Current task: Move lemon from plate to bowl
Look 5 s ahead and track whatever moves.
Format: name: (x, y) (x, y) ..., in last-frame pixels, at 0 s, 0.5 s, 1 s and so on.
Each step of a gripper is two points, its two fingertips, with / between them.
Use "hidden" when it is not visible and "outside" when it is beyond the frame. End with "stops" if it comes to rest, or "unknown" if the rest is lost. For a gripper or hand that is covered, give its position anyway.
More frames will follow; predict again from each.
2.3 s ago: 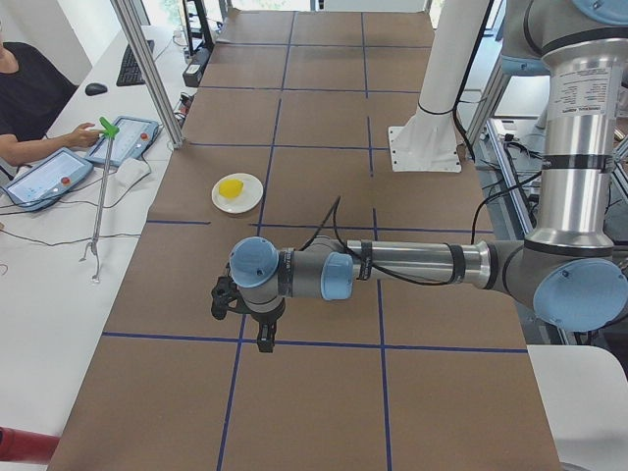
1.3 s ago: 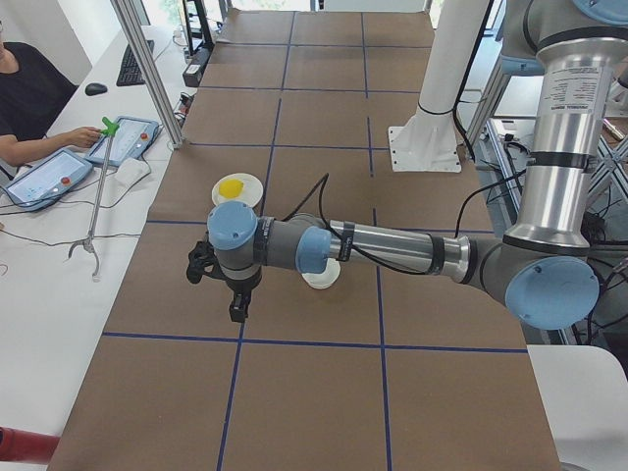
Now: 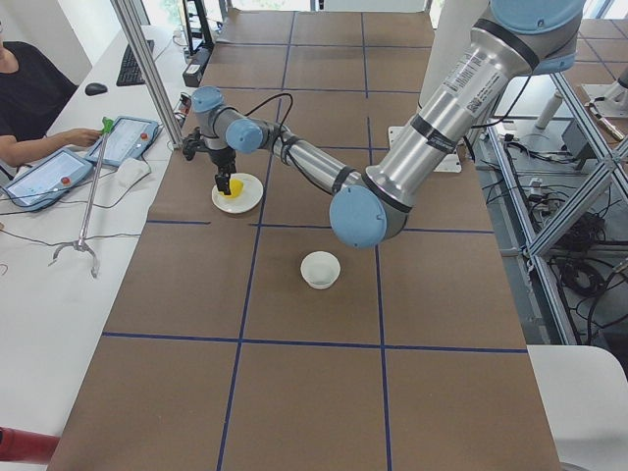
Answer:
yellow lemon: (231, 187) (231, 187) (231, 187) (231, 187) (231, 187) (231, 188) (233, 190) (235, 192) (259, 208) (280, 225) (298, 241)
black robot gripper: (225, 194)/(223, 185) (227, 194)/(225, 185) (228, 193)/(227, 184) (230, 194)/(229, 185) (231, 198)/(230, 189) (232, 202)/(231, 192) (234, 203)/(233, 193) (236, 204)/(235, 194) (260, 221)/(259, 210) (282, 239)/(281, 228) (301, 255)/(300, 244)

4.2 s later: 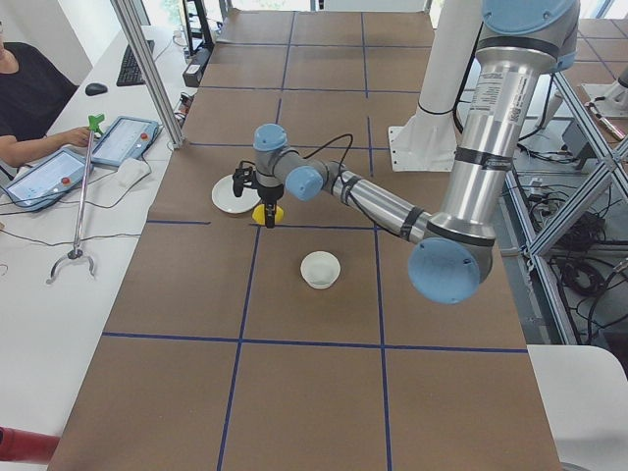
yellow lemon: (268, 214) (286, 230) (303, 246) (320, 261) (320, 268) (320, 268) (320, 268) (320, 268) (320, 268) hidden hidden
black robot gripper: (270, 228)/(269, 217) (288, 244)/(287, 233) (306, 260)/(305, 249) (324, 276)/(323, 264) (325, 281)/(323, 269) (312, 283)/(312, 272) (298, 286)/(301, 275) (285, 289)/(290, 278) (279, 303)/(284, 292) (278, 328)/(283, 317) (282, 341)/(286, 330)

